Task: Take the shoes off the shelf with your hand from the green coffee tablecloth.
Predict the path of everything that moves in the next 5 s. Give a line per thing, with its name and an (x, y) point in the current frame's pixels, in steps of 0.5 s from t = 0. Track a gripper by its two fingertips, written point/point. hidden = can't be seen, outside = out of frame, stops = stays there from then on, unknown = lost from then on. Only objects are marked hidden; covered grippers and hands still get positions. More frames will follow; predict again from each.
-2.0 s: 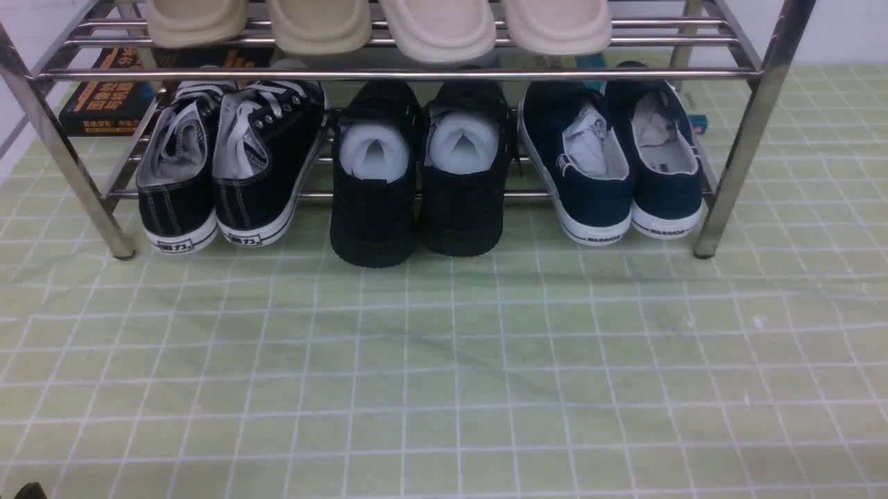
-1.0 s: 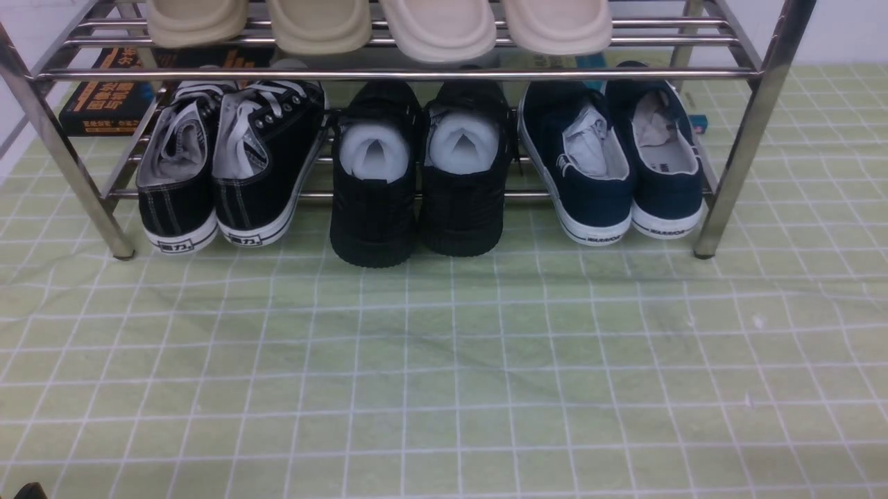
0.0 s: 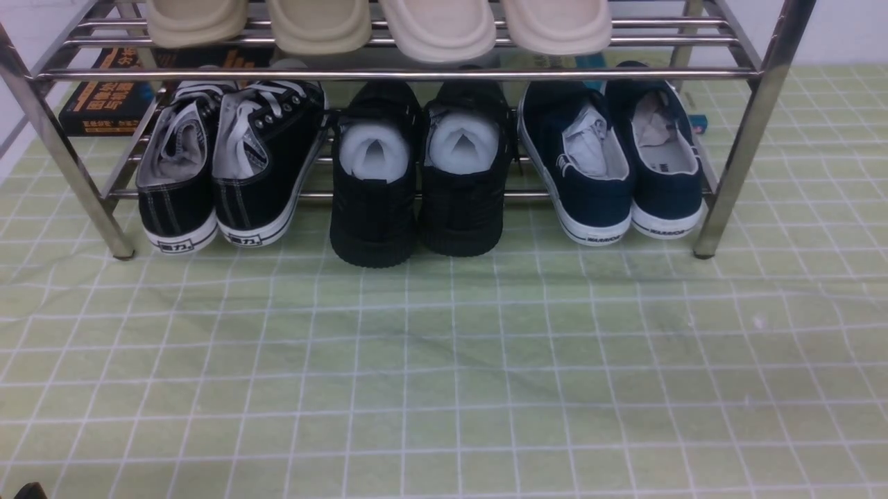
navy slip-on shoe: (576, 157) (576, 157) (576, 157) (576, 157) (580, 152) (596, 137) (596, 146) (605, 153) (609, 144) (605, 119) (601, 122)
navy slip-on shoe: (655, 151) (655, 151) (655, 151) (655, 151) (657, 152) (664, 159) (670, 174) (677, 194) (678, 182) (677, 154) (677, 156)
metal shoe rack: (405, 108) (405, 108) (405, 108) (405, 108) (405, 108) (405, 110) (408, 119) (412, 130) (413, 124) (415, 111) (415, 113)
robot's right gripper: outside (732, 321)/(735, 320) (565, 201)/(600, 185) (543, 174)/(580, 156) (556, 182)/(575, 173) (568, 132)/(573, 130) (582, 134)/(588, 132) (595, 139)/(601, 137) (579, 137)/(584, 135) (584, 109)/(589, 108) (572, 95)/(578, 95)

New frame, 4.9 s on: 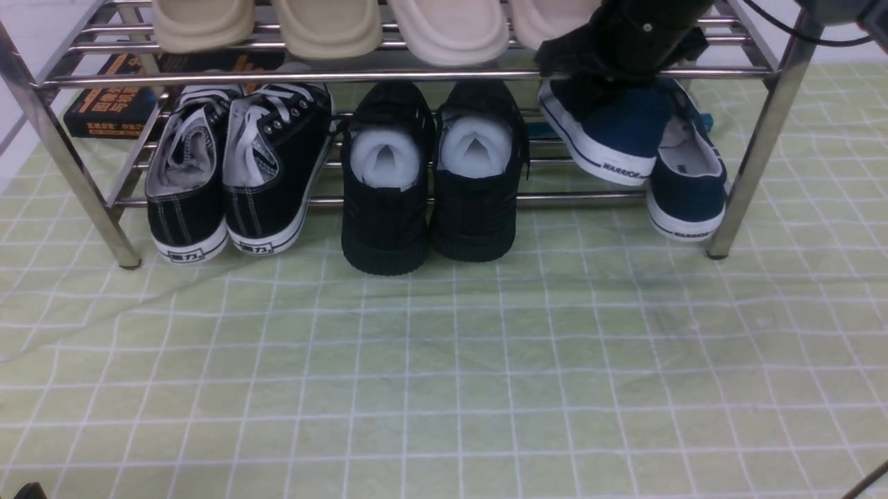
navy slip-on shoe: (604, 119) (589, 133) (595, 156) (616, 172) (612, 157) (608, 143) (631, 197) (661, 268) (677, 334) (644, 381) (618, 393)
navy slip-on shoe: (677, 155) (677, 160) (681, 174) (685, 188) (682, 178) (678, 167) stops
robot's right gripper: (579, 103)/(584, 102) (542, 102)/(549, 100) (575, 147)/(583, 145) (605, 180)/(613, 178) (576, 138)/(584, 136) (578, 123)/(587, 123) (577, 136)/(588, 134) (602, 205)/(616, 202) (653, 350)/(670, 344) (574, 397)/(592, 393) (599, 378)/(619, 374)

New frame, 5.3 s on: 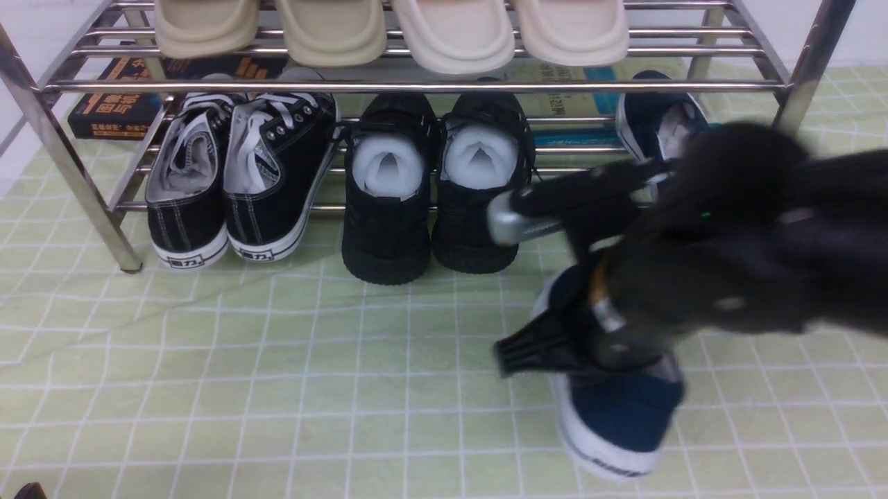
navy slip-on shoe: (609, 370) (594, 385) (579, 399) (573, 405) stops
navy slip-on shoe: (677, 165) (677, 165) (677, 165) (677, 165) (688, 174) (721, 270) (729, 369) (694, 387) (683, 391) stops
robot's right gripper: (565, 359)/(585, 353) (501, 444)/(575, 420) (663, 243)/(664, 243) (641, 183)/(685, 173) (652, 199)/(656, 198) (697, 249)/(702, 247) (691, 397)/(695, 396) (662, 441)/(677, 438) (710, 381)/(743, 366) outside outside

